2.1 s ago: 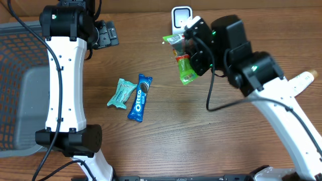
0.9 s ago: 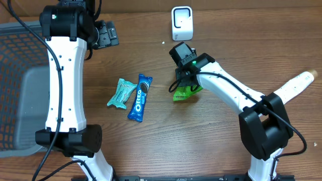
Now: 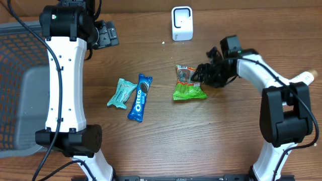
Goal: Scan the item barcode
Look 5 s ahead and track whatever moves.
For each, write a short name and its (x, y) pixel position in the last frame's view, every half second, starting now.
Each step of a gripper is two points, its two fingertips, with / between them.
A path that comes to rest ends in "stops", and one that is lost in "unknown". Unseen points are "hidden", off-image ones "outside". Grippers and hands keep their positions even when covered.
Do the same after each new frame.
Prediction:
green snack bag: (189, 84) (180, 83) (179, 83) (197, 54) (213, 17) (214, 3) (203, 2) (197, 6) (201, 9) (204, 4) (201, 7)
robot's right gripper: (191, 80)/(204, 84) (179, 82)/(186, 85) (183, 85)/(183, 85) (205, 49)/(205, 49) (210, 14)/(210, 14) outside (200, 6)/(200, 6) (195, 9)/(195, 9) (203, 8)/(203, 8) outside (202, 6)/(202, 6)

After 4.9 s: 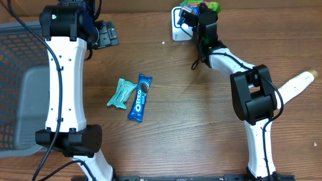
green snack bag: (201, 6) (198, 10) (201, 15) (246, 44) (275, 63) (276, 66) (278, 69) stops
robot's right gripper: (203, 6)/(203, 6) (201, 7)/(201, 7) (199, 18)/(199, 18) (272, 41)/(272, 41) (285, 64)/(288, 69) (263, 43)/(276, 59) (181, 63)/(195, 66) (139, 86)/(155, 84) (141, 98)/(154, 97) (156, 98)/(164, 98) (169, 93)/(177, 94)

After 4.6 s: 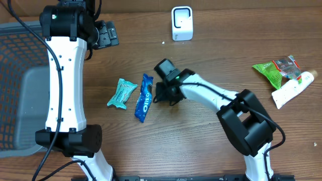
blue Oreo pack: (144, 98) (144, 98) (143, 98) (143, 98) (143, 98) (160, 96) (176, 93) (180, 93) stops
robot's right gripper: (160, 97)/(168, 97) (171, 92)/(179, 93) (189, 86)/(199, 88) (166, 80)/(178, 81) (144, 94)/(158, 94) (154, 100)/(154, 100) (178, 94)/(183, 92) (182, 72)/(191, 68) (177, 88)/(187, 83) (176, 91)/(185, 86) (178, 91)/(187, 86)

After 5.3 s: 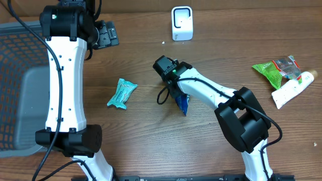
blue Oreo pack: (181, 92) (183, 95) (186, 93) (189, 91) (189, 91) (189, 91) (189, 91) (188, 91) (184, 93) stops
robot's right gripper: (181, 89)/(189, 85) (184, 91)/(185, 91) (184, 83)/(184, 83) (188, 81)/(195, 75) (193, 70)/(199, 68) (189, 84)/(199, 81) (188, 84)/(197, 81) (188, 85)/(193, 84) (180, 95)/(193, 90) (179, 95)/(190, 84) (178, 91)/(186, 83)

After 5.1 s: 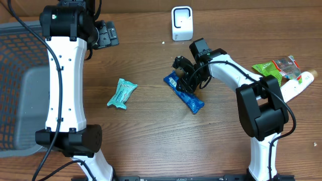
blue Oreo pack: (184, 92) (184, 92) (184, 92) (184, 92) (191, 81) (202, 63) hidden hidden (205, 7) (200, 7) (195, 7)
robot's right gripper: (178, 91)/(185, 83) (182, 88)/(191, 84) (184, 88)/(192, 83) (179, 90)/(183, 87) (186, 93)/(186, 93) (197, 65)/(197, 65) (205, 17)/(205, 17) outside (197, 4)/(197, 4) (200, 3)/(200, 3) (196, 7)/(196, 7)

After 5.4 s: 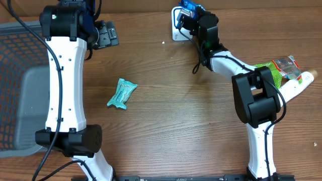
blue Oreo pack: (191, 7) (189, 12) (199, 35) (216, 53) (243, 63) (249, 75) stops
robot's right gripper: (199, 9)/(199, 9) (196, 13)/(196, 13) (193, 33)/(193, 33) (206, 53)/(206, 53) (248, 58)/(248, 58) (235, 60)/(254, 67) (179, 56)/(194, 59) (137, 79)/(152, 79) (127, 91)/(142, 89) (131, 95)/(138, 94) (129, 92)/(137, 90)

